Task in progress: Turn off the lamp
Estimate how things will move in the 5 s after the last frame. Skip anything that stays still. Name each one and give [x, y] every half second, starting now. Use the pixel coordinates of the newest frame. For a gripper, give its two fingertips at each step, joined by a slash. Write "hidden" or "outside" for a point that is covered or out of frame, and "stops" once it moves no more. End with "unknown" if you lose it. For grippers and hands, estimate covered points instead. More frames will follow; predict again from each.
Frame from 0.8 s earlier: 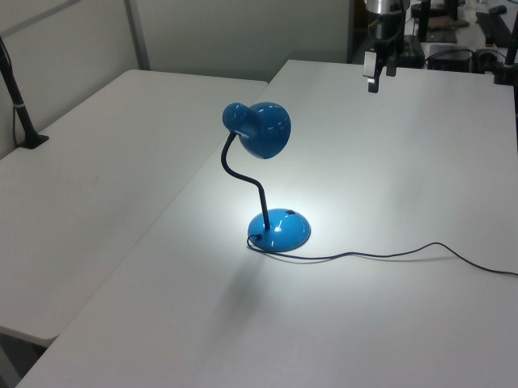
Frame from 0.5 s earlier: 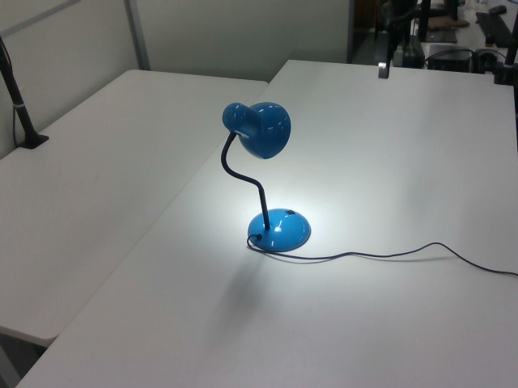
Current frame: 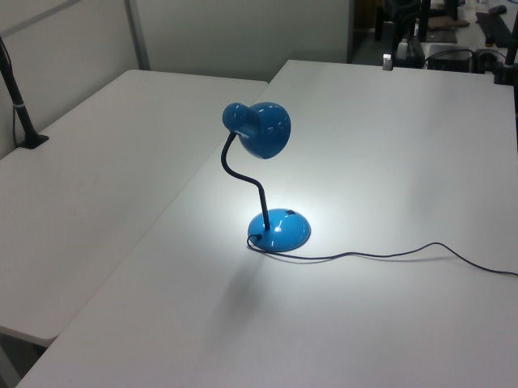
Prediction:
gripper: [400, 60]/[387, 71] [401, 59]/[388, 70] [391, 73]/[385, 82] [367, 100]/[367, 100] [327, 155]/[327, 155] [304, 190]/[304, 190] [296, 201]/[297, 201] [296, 209]/[296, 209] [295, 211]/[295, 211] [297, 208]/[297, 208] [339, 151]/[339, 152]

